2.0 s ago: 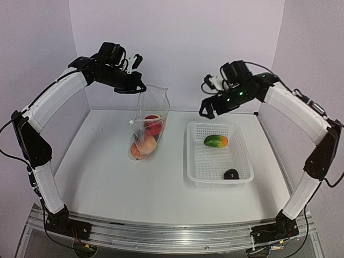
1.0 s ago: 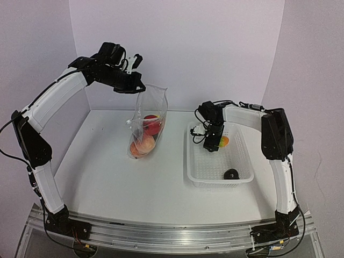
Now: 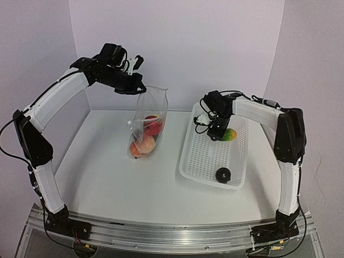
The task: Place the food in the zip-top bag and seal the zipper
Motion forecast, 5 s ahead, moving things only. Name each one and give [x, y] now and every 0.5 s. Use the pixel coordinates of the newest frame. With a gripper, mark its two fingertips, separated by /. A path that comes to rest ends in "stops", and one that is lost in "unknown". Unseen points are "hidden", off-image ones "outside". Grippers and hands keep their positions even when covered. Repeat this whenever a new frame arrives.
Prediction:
green and orange mango: [225, 135] [220, 133] [220, 149] [220, 153] [218, 153] [217, 152] [217, 150] [217, 147] [181, 99] [160, 87] [156, 112]
small dark round fruit: [223, 175] [210, 173] [229, 185] [232, 187] [231, 187] [231, 187] [230, 184] [230, 180] stops
white perforated plastic basket: [215, 147] [208, 144] [219, 159] [219, 163] [217, 164] [216, 164] [216, 163] stops
dark purple eggplant: [151, 136] [151, 136] [151, 136] [151, 136] [151, 136] [151, 136] [151, 136] [151, 136] [151, 136] [147, 136] [140, 137]
robot's right gripper: [213, 139]/[217, 131] [208, 139]/[212, 132] [210, 156]/[212, 149] [211, 161]/[212, 153] [207, 162]/[209, 149] [212, 162]/[211, 145] [213, 162]/[211, 148] [211, 154]/[210, 145] [187, 92]/[194, 87] [153, 86]/[161, 89] [148, 97]/[165, 101]

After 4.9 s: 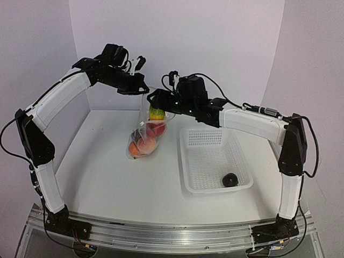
green and orange mango: [157, 110] [153, 121] [154, 122] [156, 122] [156, 122] [156, 122] [155, 123] [157, 128] [156, 130] [151, 133] [149, 134]
small dark round fruit: [230, 180] [230, 180] [230, 180] [230, 180] [228, 179] [221, 166] [168, 96] [153, 111] [149, 118] [146, 124] [151, 123]
red tomato: [155, 128] [155, 129] [155, 129] [156, 129] [156, 129] [156, 129] [156, 129] [159, 131] stops
orange-red fruit with stem: [137, 149] [138, 149] [137, 149] [135, 148] [135, 148] [135, 148] [136, 148] [137, 147] [140, 146] [143, 147] [148, 145]
yellow bell pepper: hidden hidden hidden hidden hidden hidden hidden hidden [160, 126] [164, 127] [169, 130]
robot's right gripper: [149, 97]/[164, 101] [151, 79]/[172, 81] [211, 125]/[233, 127] [219, 175]/[240, 174] [220, 183]/[235, 183] [215, 168]/[228, 168] [162, 94]/[173, 99] [148, 107]/[159, 112] [142, 113]/[160, 117] [150, 85]/[166, 86] [176, 122]/[183, 102]

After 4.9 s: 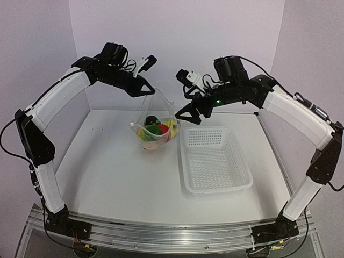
clear zip-top bag: [155, 121] [153, 125] [150, 128] [149, 130] [150, 129] [151, 129] [152, 129] [152, 129] [150, 131] [147, 134] [149, 136]
green and orange mango: [149, 133] [146, 138] [142, 138] [141, 138] [140, 132] [140, 129] [140, 129] [140, 129] [136, 128] [134, 129] [138, 132]
small dark round fruit: [152, 122] [149, 126] [148, 128] [149, 130] [155, 128] [156, 128] [156, 129] [156, 129] hidden hidden hidden
red tomato: [161, 132] [157, 137] [156, 141] [155, 142] [154, 137] [154, 138] [154, 138] [155, 138] [151, 136] [149, 138] [154, 144]
pale peach: [150, 142] [145, 147] [143, 149] [143, 151] [145, 149] [144, 149] [144, 149] [144, 149] [139, 148] [131, 148] [131, 149]
orange-red fruit with stem: [149, 144] [145, 149] [143, 150] [143, 153] [145, 153] [145, 153] [145, 153] [145, 153] [140, 154] [129, 157] [125, 157]
yellow bell pepper: [169, 128] [168, 134] [167, 138] [167, 143] [165, 146] [164, 147] [165, 147] [165, 147] [160, 149] [150, 153] [149, 156]
dark purple eggplant: hidden hidden hidden hidden [168, 147] [168, 148] [168, 148] [168, 148] [164, 150] [155, 155] [151, 159]
robot's left gripper: [154, 92]/[154, 92] [152, 92]/[152, 93] [151, 97]/[152, 98] [150, 99]/[151, 100] [143, 83]/[150, 97] [101, 105]/[102, 119] [123, 117]/[120, 130] [130, 124]/[130, 126] [127, 118]/[127, 118] [122, 112]/[122, 112] [131, 116]/[131, 117]
robot's right gripper: [176, 116]/[185, 97] [166, 122]/[169, 105] [162, 114]/[163, 109] [164, 110]/[164, 110] [170, 108]/[170, 108] [174, 111]/[174, 110] [174, 111]/[174, 111] [174, 111]/[174, 111] [180, 109]/[180, 109] [174, 116]/[184, 104] [139, 91]/[145, 78]

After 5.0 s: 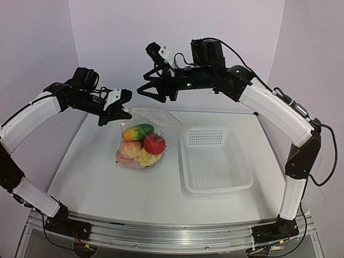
green and orange mango: [138, 132] [140, 130] [141, 126] [141, 126] [140, 125] [143, 128] stops
pale peach: [131, 149] [129, 144] [128, 140] [128, 141] [128, 139] [131, 143] [130, 141] stops
orange-red fruit with stem: [125, 157] [124, 152] [121, 148] [121, 149] [120, 146] [124, 151] [123, 149] stops
robot's left gripper: [131, 116]/[131, 117] [132, 107]/[132, 107] [136, 105]/[136, 106] stops
robot's right gripper: [139, 91]/[145, 78] [132, 98]/[136, 88] [128, 103]/[131, 96] [128, 103]/[130, 99] [127, 104]/[130, 98] [130, 98]/[133, 93] [132, 99]/[134, 95] [131, 95]/[133, 91] [130, 99]/[133, 94] [130, 100]/[132, 96] [130, 101]/[131, 99]

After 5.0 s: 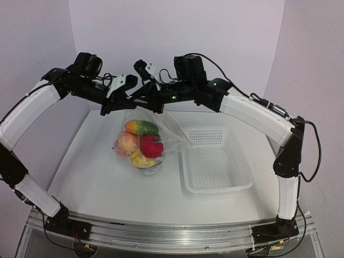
clear zip-top bag: [149, 139] [150, 137] [145, 139] [140, 133] [137, 130] [136, 129] [139, 130] [141, 124] [133, 130] [133, 156] [140, 162]
green and orange mango: [142, 128] [141, 127] [134, 127] [132, 125] [129, 123] [128, 120] [129, 120] [130, 115] [123, 119] [122, 146] [133, 152]
small dark round fruit: hidden hidden [139, 139] [136, 136] [134, 134] [133, 132] [135, 131] [136, 126] [130, 131] [130, 157] hidden
red tomato: [152, 146] [154, 145] [148, 146] [148, 141] [147, 137] [146, 134] [148, 132] [149, 125] [145, 130] [145, 153] [153, 151]
pale peach: [128, 141] [130, 141] [121, 142] [120, 141] [118, 139] [118, 138] [120, 138] [124, 133] [114, 137] [114, 164] [126, 161]
orange-red fruit with stem: [123, 149] [122, 147] [111, 149] [109, 149] [108, 149] [110, 147] [112, 149] [120, 143] [112, 147] [111, 181] [123, 186]
yellow bell pepper: [144, 157] [144, 155] [137, 157] [135, 154] [134, 151] [136, 149] [139, 149] [143, 141] [135, 148] [135, 176] [145, 167]
dark purple eggplant: [149, 161] [150, 158] [141, 161] [139, 157] [138, 156] [139, 154] [142, 155] [148, 146] [140, 152] [142, 184] [150, 184]
robot's left gripper: [136, 106]/[136, 107] [136, 106]/[136, 107] [133, 103]/[133, 103] [128, 100]/[128, 100] [125, 99]/[124, 100] [121, 97]/[121, 97] [122, 96]/[122, 96] [120, 94]/[120, 94] [112, 96]/[112, 96] [112, 122]/[112, 122] [120, 136]/[121, 135]
robot's right gripper: [130, 101]/[131, 99] [133, 101]/[133, 100] [141, 102]/[142, 102] [151, 107]/[151, 106] [172, 118]/[172, 117] [186, 124]/[186, 124] [187, 121]/[187, 120] [179, 107]/[180, 106] [173, 115]/[174, 115] [169, 125]/[169, 125] [167, 126]/[170, 126]

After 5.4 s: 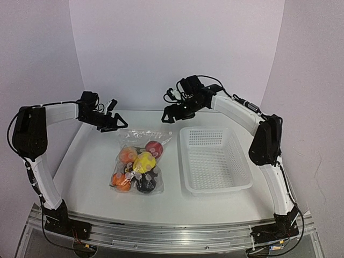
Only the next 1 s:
robot's left gripper: [116, 129]/[126, 126] [98, 112]/[113, 113] [86, 141]/[103, 142]
robot's right gripper: [164, 120]/[178, 117] [224, 106]/[242, 107] [258, 158]/[275, 161]

